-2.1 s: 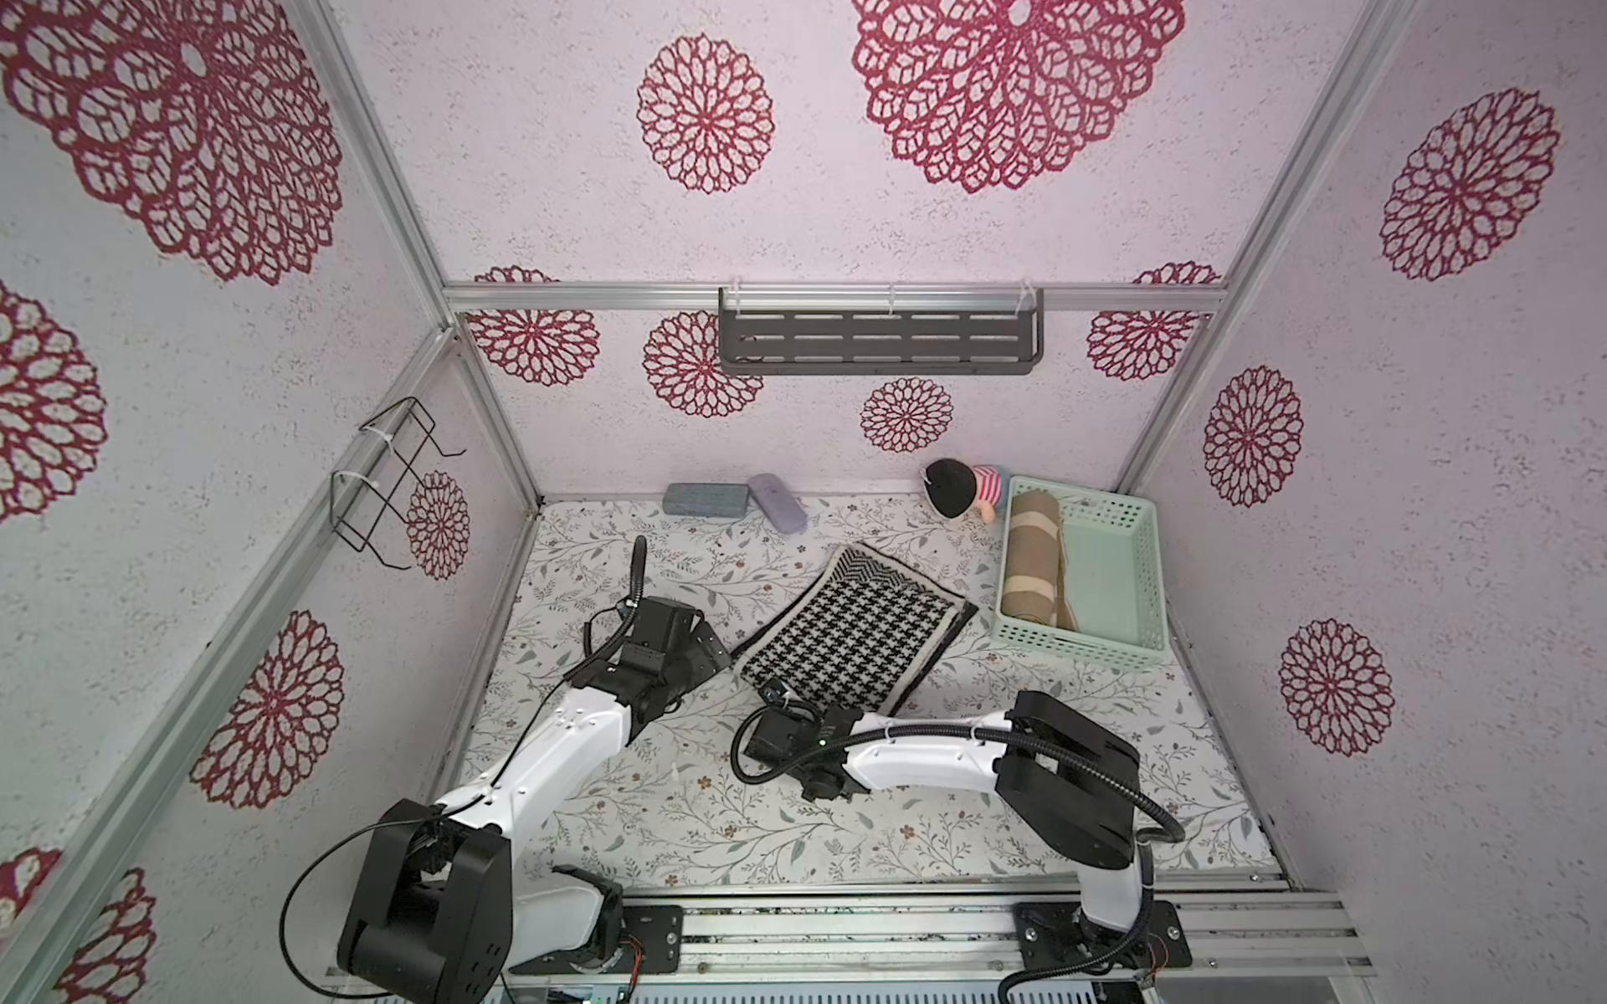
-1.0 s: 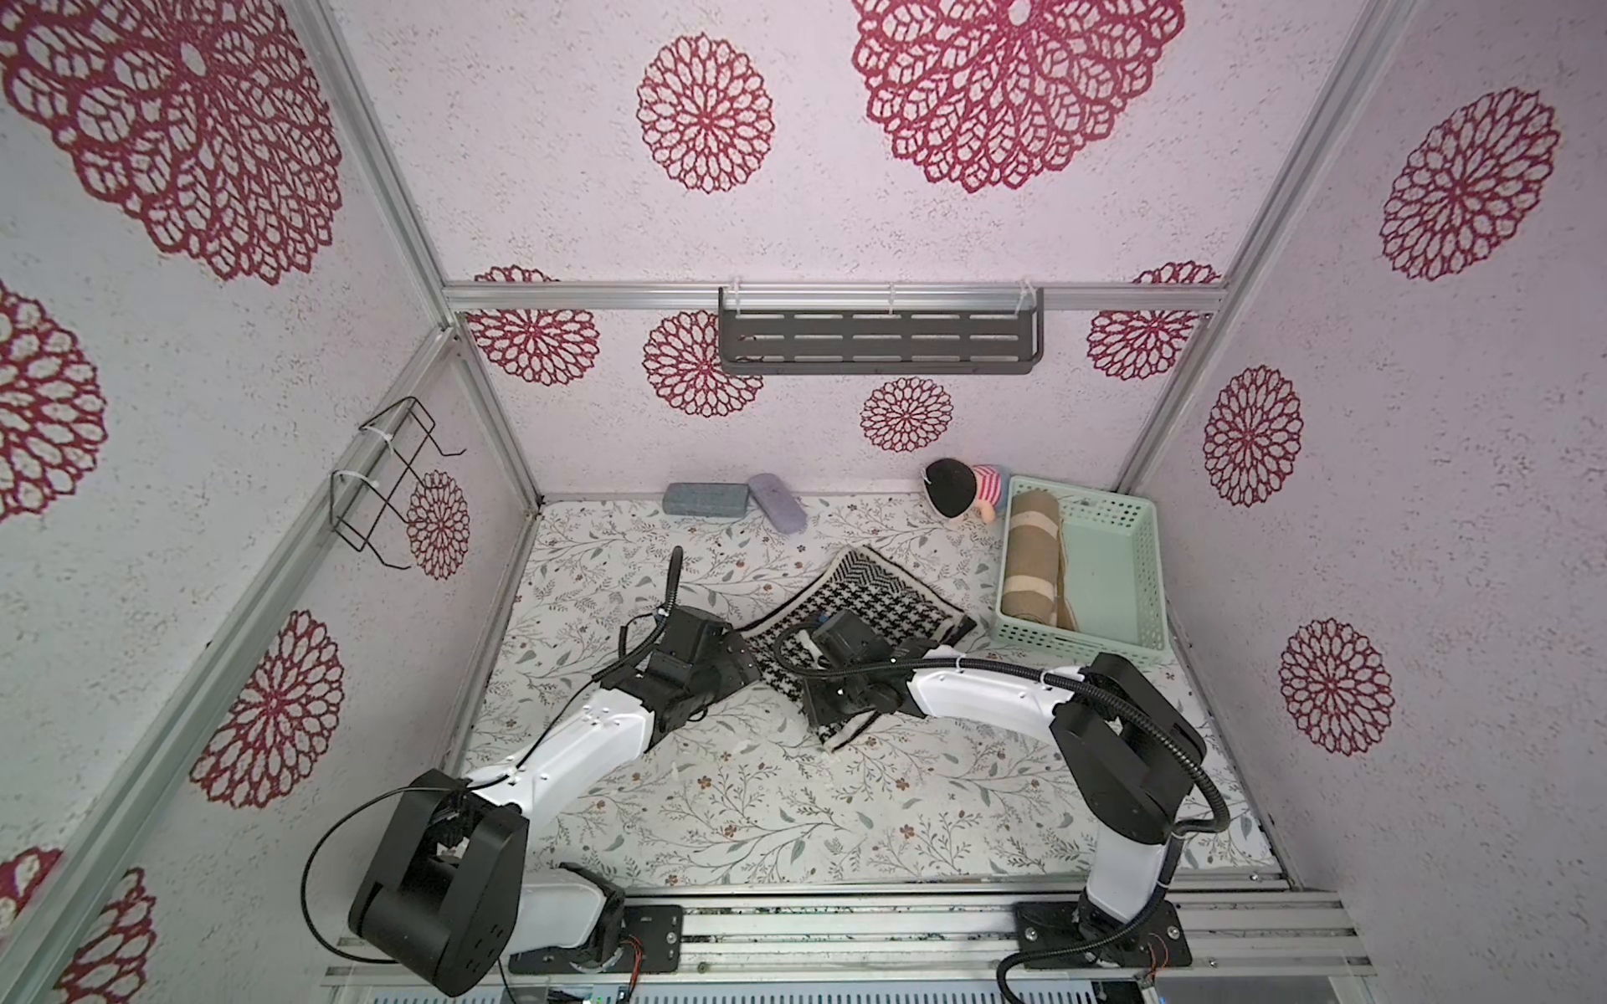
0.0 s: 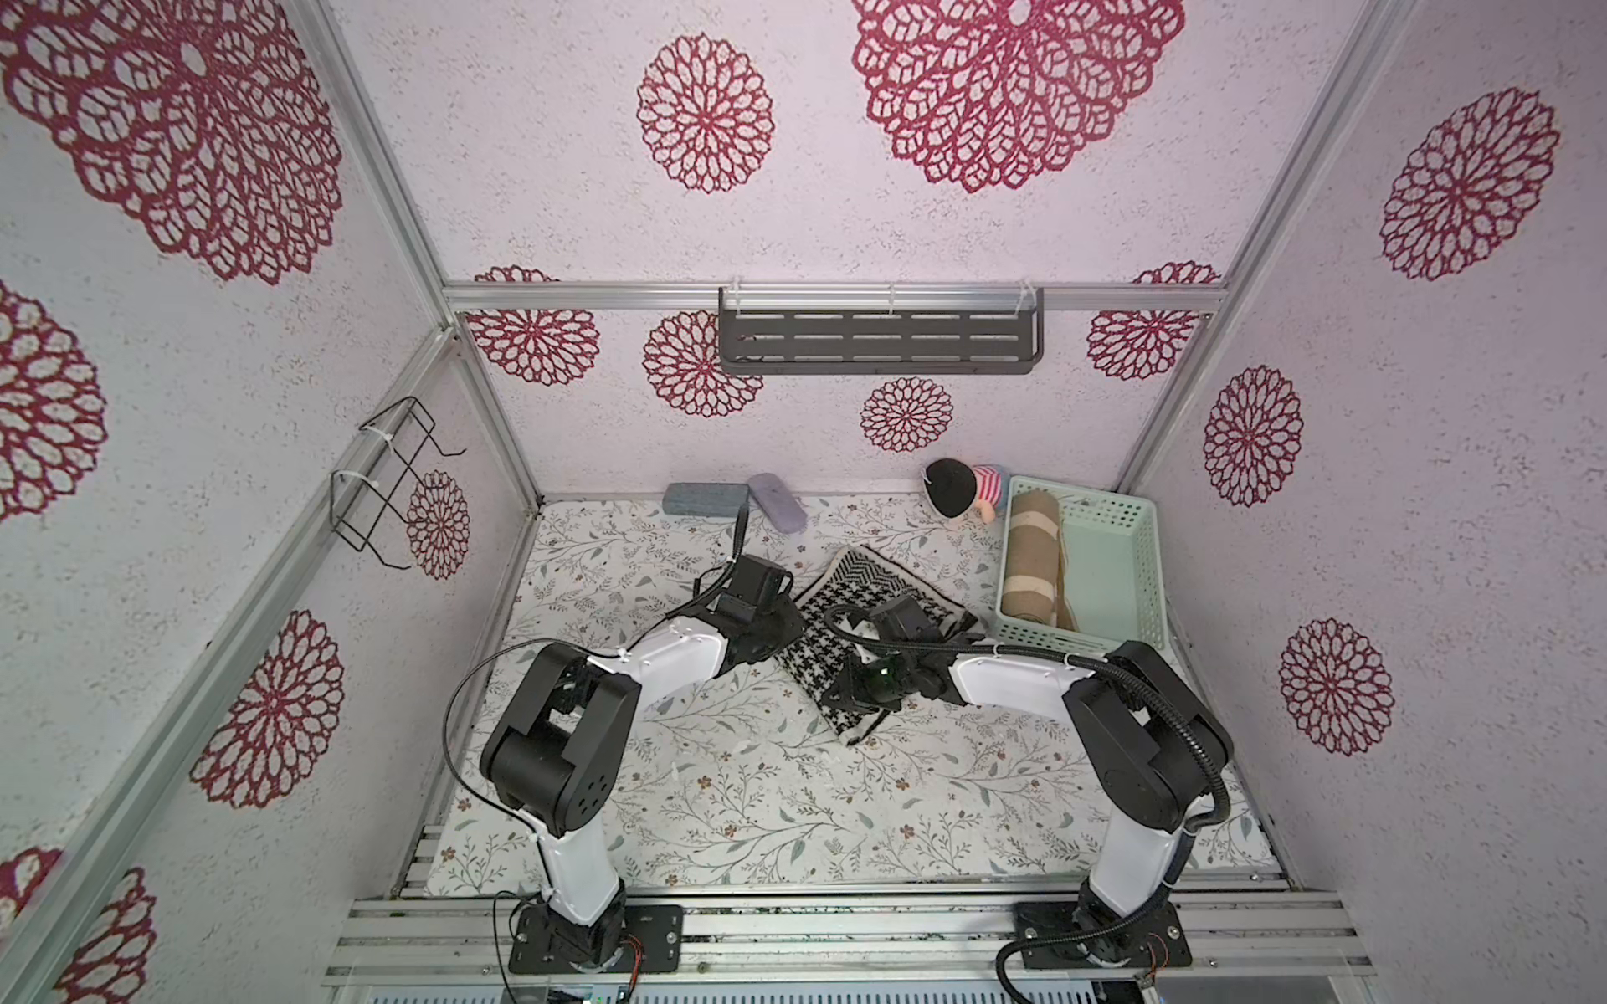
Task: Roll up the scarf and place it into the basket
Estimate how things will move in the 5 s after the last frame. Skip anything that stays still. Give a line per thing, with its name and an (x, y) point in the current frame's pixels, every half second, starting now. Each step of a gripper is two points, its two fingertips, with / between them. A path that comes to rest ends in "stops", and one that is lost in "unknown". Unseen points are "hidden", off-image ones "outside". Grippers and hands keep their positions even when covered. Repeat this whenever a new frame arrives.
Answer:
black and white houndstooth scarf: (871, 638) (871, 635) (871, 635) (871, 635) (864, 641) (855, 648) (846, 656) stops
robot's left gripper: (790, 631)/(801, 624) (804, 627)/(807, 625) (803, 629)/(806, 627) (801, 630)/(806, 626) (797, 629)/(805, 621) (734, 624)/(765, 595) (738, 666)/(780, 635) (771, 648)/(774, 646) (748, 664)/(752, 662) (728, 681)/(753, 667) (730, 646)/(770, 625)
robot's right gripper: (824, 700)/(826, 701) (850, 679)/(872, 679) (813, 709)/(826, 704) (834, 700)/(861, 684) (839, 707)/(868, 685) (824, 701)/(828, 700) (811, 718)/(813, 719) (814, 708)/(829, 713) (774, 736)/(815, 714) (793, 744)/(801, 738) (818, 706)/(823, 706)

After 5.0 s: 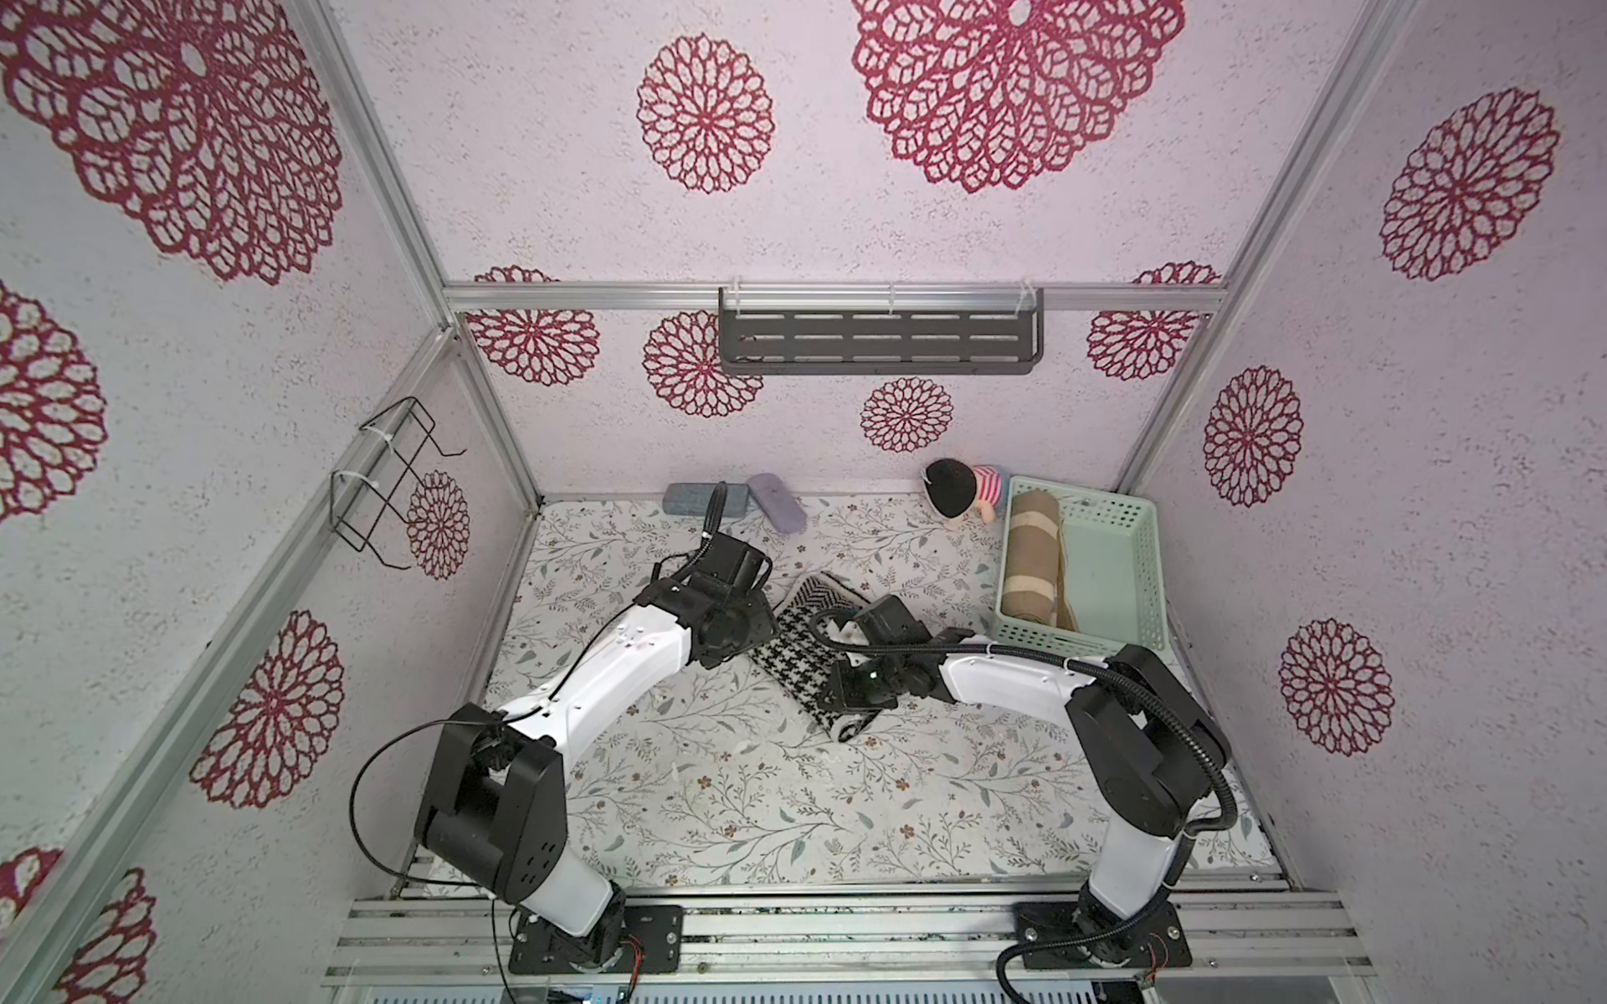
robot's left gripper: (730, 646)/(770, 625) (780, 634)/(803, 623) (785, 627)/(794, 622) (784, 627)/(792, 622) (784, 627)/(793, 621) (775, 627)/(800, 610) (717, 657)/(757, 626) (764, 645)/(800, 621) (771, 636)/(776, 633) (757, 644)/(763, 641) (745, 651)/(771, 638)
robot's right gripper: (818, 706)/(823, 706) (825, 699)/(828, 701) (830, 681)/(851, 687) (840, 675)/(880, 659) (828, 709)/(863, 675) (846, 700)/(857, 690) (814, 725)/(817, 725) (812, 722)/(815, 723) (817, 715)/(844, 716) (781, 726)/(826, 694) (802, 728)/(815, 716)

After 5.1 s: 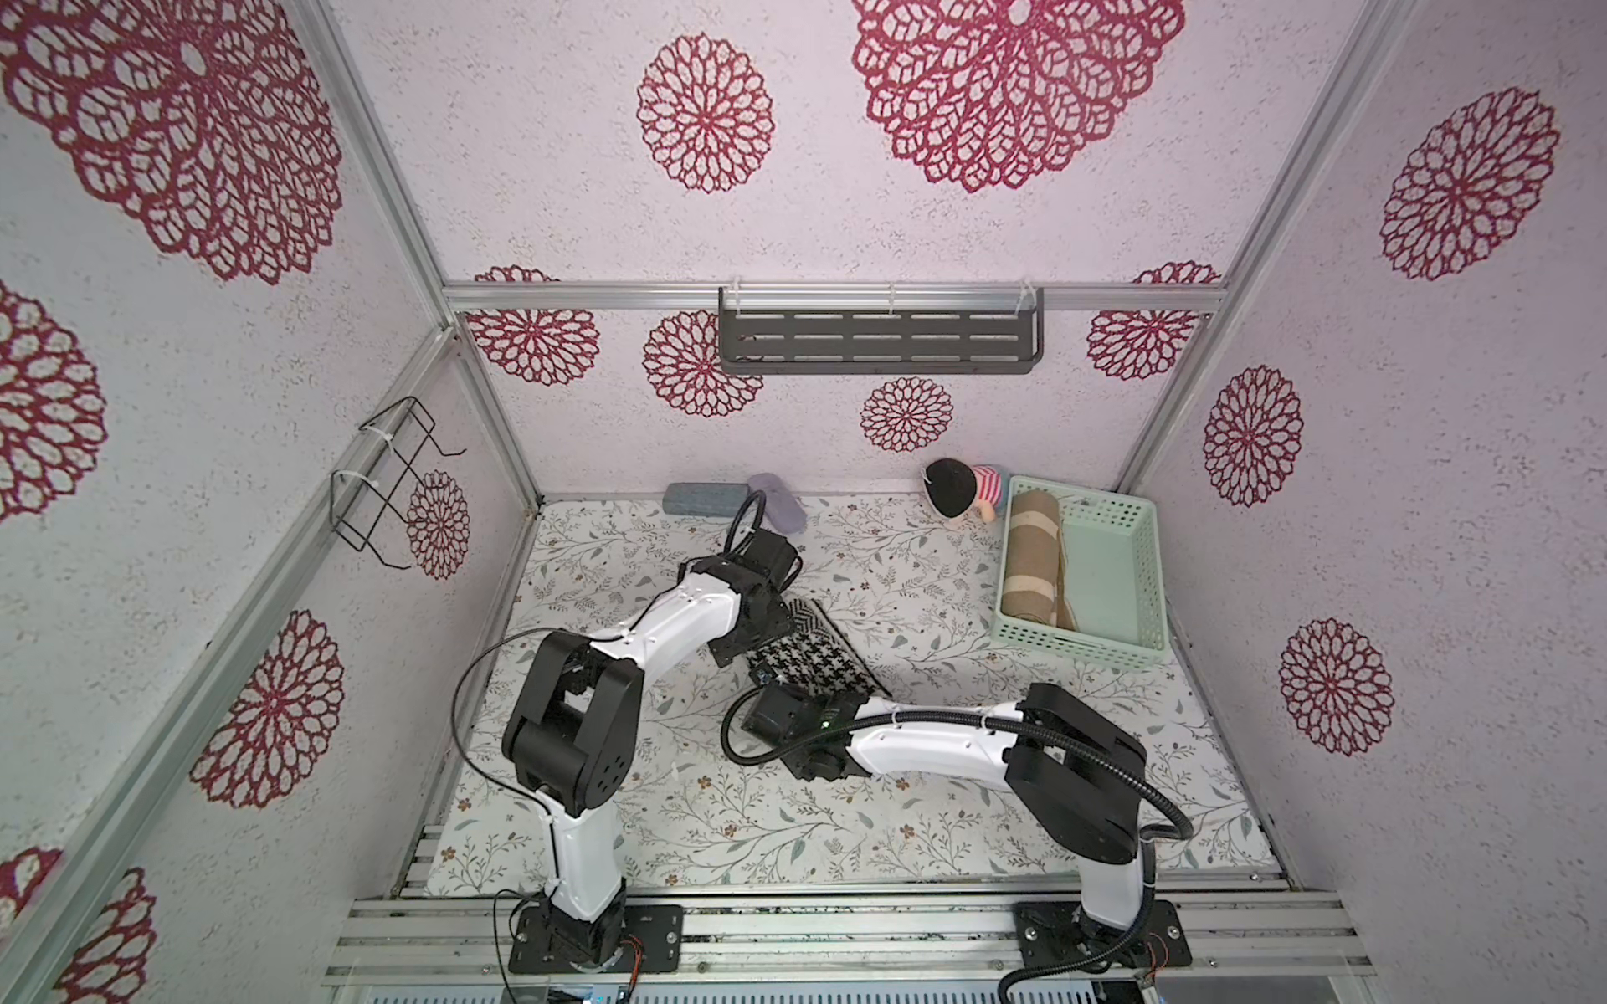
black and white houndstooth scarf: (821, 670) (821, 673) (829, 675) (834, 673) (831, 678) (831, 678) (894, 622) (972, 552) (1135, 562) (1105, 565) (1089, 569)
robot's left gripper: (732, 652)/(776, 629) (742, 629)/(791, 605) (808, 635)/(829, 627) (820, 636)/(838, 629) (821, 637)/(838, 630) (820, 638)/(836, 630) (759, 596)/(810, 565) (704, 583)/(759, 550) (704, 584)/(758, 551) (707, 587)/(761, 554) (712, 592)/(766, 561)
robot's right gripper: (804, 727)/(810, 723) (815, 714)/(820, 714) (831, 705)/(839, 709) (834, 673)/(879, 684) (840, 680)/(887, 689) (832, 688)/(857, 698) (842, 681)/(846, 682) (974, 578)/(979, 580) (1130, 586)/(1135, 590) (1120, 585)/(1125, 588) (1083, 593)/(1087, 596)

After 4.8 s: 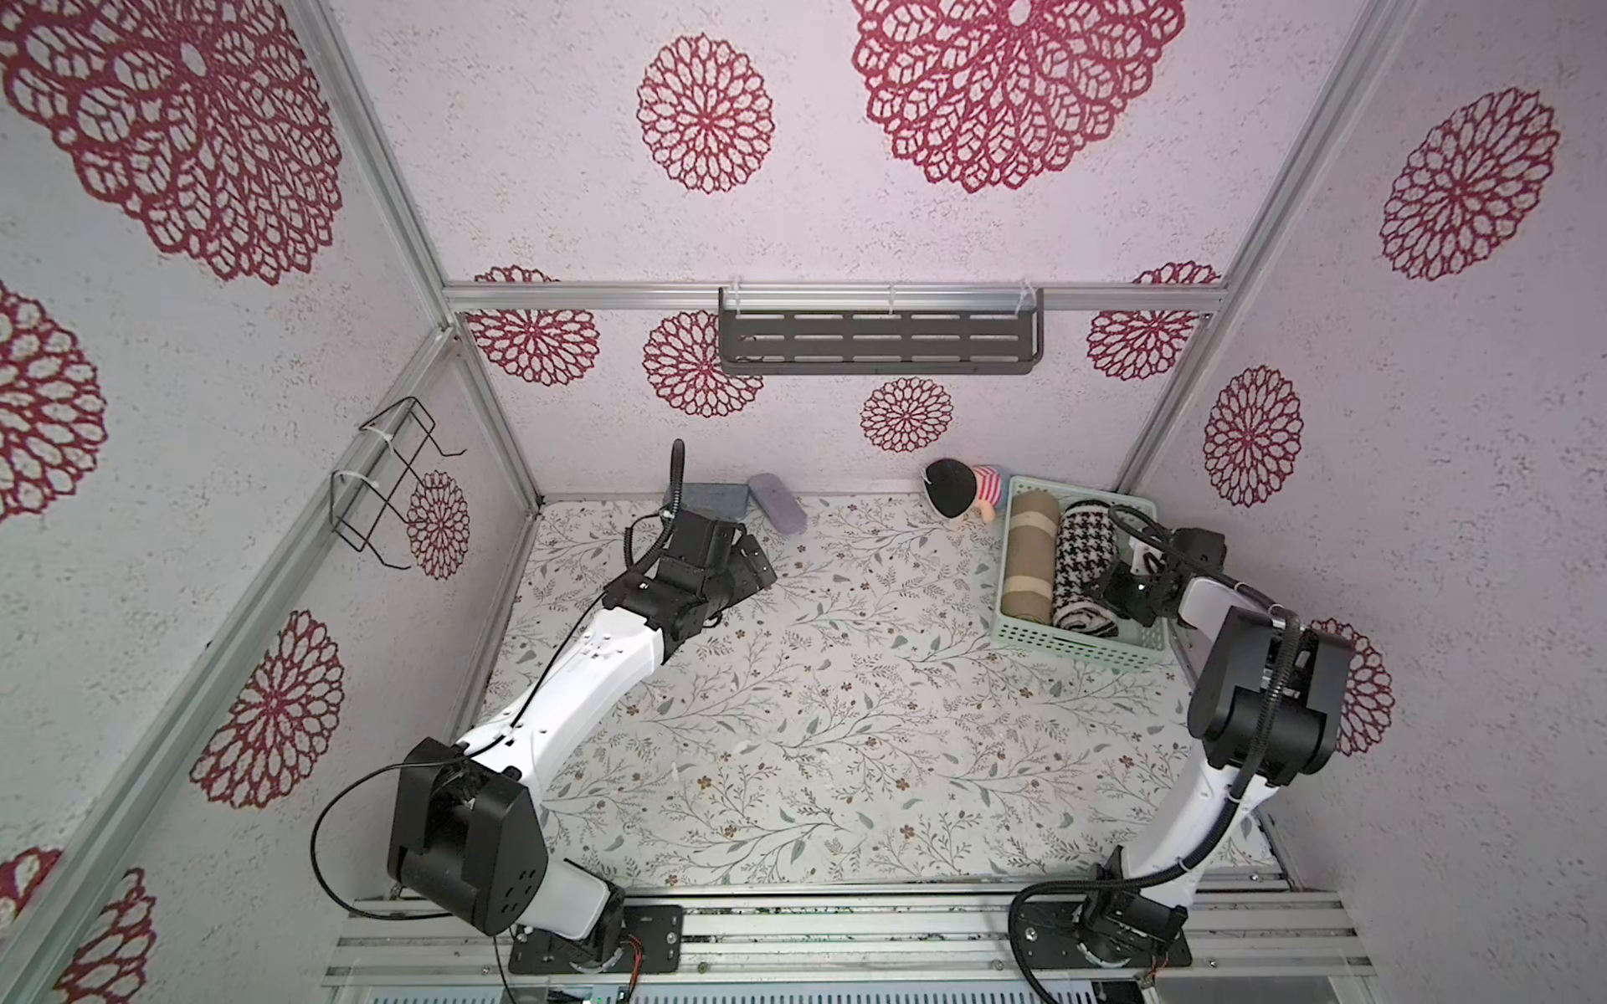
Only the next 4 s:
robot's left gripper: (710, 591)/(764, 559) (717, 594)/(771, 563) (701, 592)/(754, 559) (680, 592)/(734, 557) (579, 653)/(647, 626) (536, 690)/(603, 665) (561, 628)/(625, 615) (556, 616)/(617, 603) (557, 619)/(617, 605)
robot's right gripper: (1088, 587)/(1092, 590) (1092, 602)/(1111, 617) (1116, 589)/(1158, 616) (1112, 582)/(1155, 605) (1059, 643)/(1125, 667) (1041, 648)/(1109, 659) (1030, 638)/(1096, 644) (1048, 639)/(1113, 652) (1047, 639)/(1113, 652)

